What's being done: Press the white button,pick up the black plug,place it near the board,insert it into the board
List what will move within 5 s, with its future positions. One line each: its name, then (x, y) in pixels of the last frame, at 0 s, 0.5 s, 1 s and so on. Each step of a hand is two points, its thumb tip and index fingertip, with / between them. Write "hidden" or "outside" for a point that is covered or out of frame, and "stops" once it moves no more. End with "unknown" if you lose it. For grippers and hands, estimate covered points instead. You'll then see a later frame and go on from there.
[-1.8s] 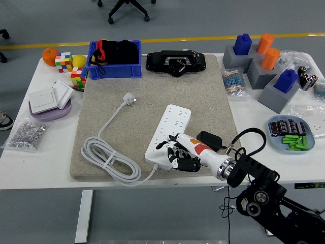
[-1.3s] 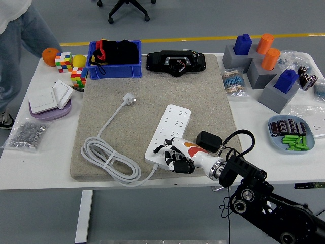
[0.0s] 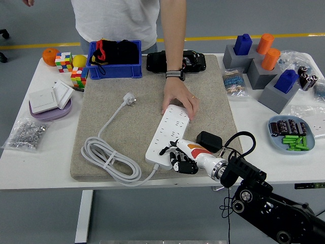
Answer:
black plug adapter: (209, 141) (209, 141) (209, 141) (209, 141) (209, 141) (209, 141) (209, 141) (209, 140) (209, 133) (197, 124) (188, 118)
white and black robot hand: (172, 153)/(160, 154) (169, 150)/(157, 150) (178, 133)/(166, 132) (193, 134)/(188, 123) (205, 151)/(213, 125) (206, 151)/(214, 125) (203, 148)/(209, 126) (205, 147)/(209, 129) (205, 140)/(210, 124) (195, 132)/(200, 115) (186, 127)/(191, 109)
human hand on the left: (32, 4)/(29, 6) (48, 13)/(45, 15) (36, 29)/(33, 33) (69, 71)/(70, 79) (141, 132)/(147, 143) (143, 139)/(149, 154) stops
human hand on the right: (163, 113)/(191, 119) (163, 113)/(192, 119) (162, 107)/(194, 114) (161, 86)/(190, 90) (160, 57)/(181, 55) stops

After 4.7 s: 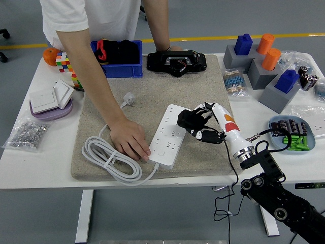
black plug adapter: (190, 120) (187, 116) (192, 118) (192, 119) (184, 118) (187, 121) (187, 122) (180, 127) (178, 130) (179, 130) (182, 130)
white and black robot hand: (188, 130)/(192, 112) (185, 125)/(190, 108) (189, 126)/(194, 110) (187, 127)/(193, 111) (180, 127)/(186, 110) (183, 128)/(189, 112) (183, 131)/(188, 114) (177, 135)/(182, 118) (174, 138)/(179, 122) (176, 139)/(181, 122) (178, 139)/(184, 122)

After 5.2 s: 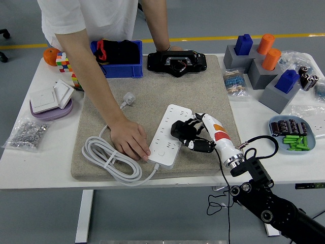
white and black robot hand: (180, 139)/(185, 123) (181, 140)/(186, 124) (181, 140)/(186, 123) (179, 141)/(182, 119) (177, 141)/(183, 110) (174, 136)/(185, 101) (179, 132)/(189, 96) (183, 144)/(189, 121) (176, 148)/(183, 127) (170, 146)/(178, 125) (163, 146)/(167, 126)

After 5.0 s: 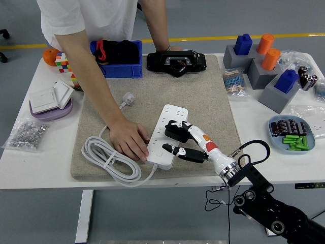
white and black robot hand: (163, 146)/(167, 126) (157, 147)/(159, 127) (157, 144)/(159, 123) (167, 125)/(169, 101) (239, 106)/(247, 88) outside outside outside outside outside outside
human hand on the left: (149, 140)/(148, 155) (151, 136)/(148, 155) (152, 134)/(148, 155) (152, 134)/(148, 155) (116, 84)/(119, 103) (77, 37)/(79, 52) (50, 15)/(46, 24) outside outside outside outside

